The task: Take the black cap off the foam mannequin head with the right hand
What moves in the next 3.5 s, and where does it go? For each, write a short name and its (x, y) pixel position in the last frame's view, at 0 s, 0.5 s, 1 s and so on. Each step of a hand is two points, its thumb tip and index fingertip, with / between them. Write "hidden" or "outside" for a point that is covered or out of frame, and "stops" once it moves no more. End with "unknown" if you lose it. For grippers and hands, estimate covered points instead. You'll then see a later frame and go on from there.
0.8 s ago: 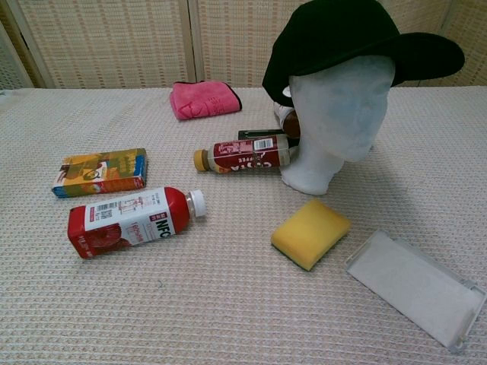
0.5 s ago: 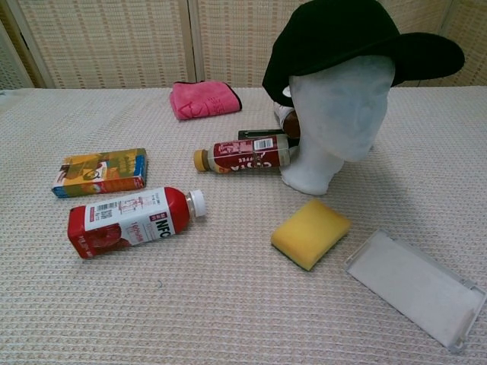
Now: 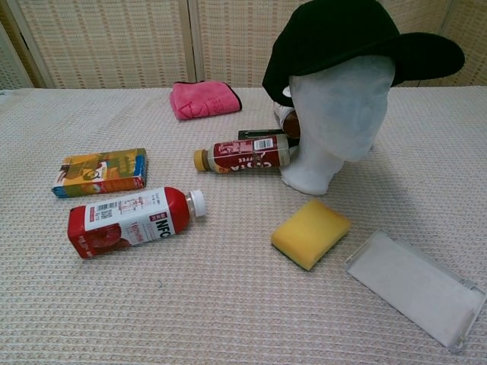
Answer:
black baseball cap: (358, 44) (358, 44) (358, 44) (357, 44) (353, 35) (355, 14) (412, 11) (442, 73)
right robot hand: outside outside (445, 92)/(440, 40) (423, 77)/(408, 37) (398, 45)/(393, 7) outside outside outside

